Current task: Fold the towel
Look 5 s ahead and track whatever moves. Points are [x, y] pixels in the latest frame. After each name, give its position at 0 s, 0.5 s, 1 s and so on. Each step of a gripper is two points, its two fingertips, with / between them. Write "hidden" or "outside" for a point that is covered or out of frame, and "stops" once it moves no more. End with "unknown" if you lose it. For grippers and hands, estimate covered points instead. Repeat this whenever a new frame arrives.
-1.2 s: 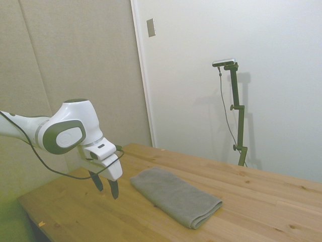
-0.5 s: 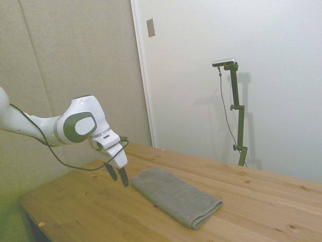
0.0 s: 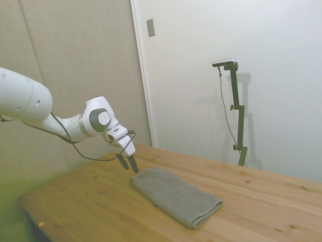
gray towel: [176, 197] [176, 197] [176, 197] [176, 197] [176, 197] [176, 197] [177, 196] [176, 194] [177, 193] [181, 196] [187, 202]
gripper: [137, 171]/[128, 168] [143, 171]/[136, 168] [143, 172]/[136, 170] [148, 175]/[141, 174] [152, 176]/[145, 175] [153, 177]/[148, 177] [150, 177]/[148, 177] [152, 172]/[152, 172] [156, 164]/[156, 164] [171, 176]/[170, 176] [186, 187]/[185, 187]

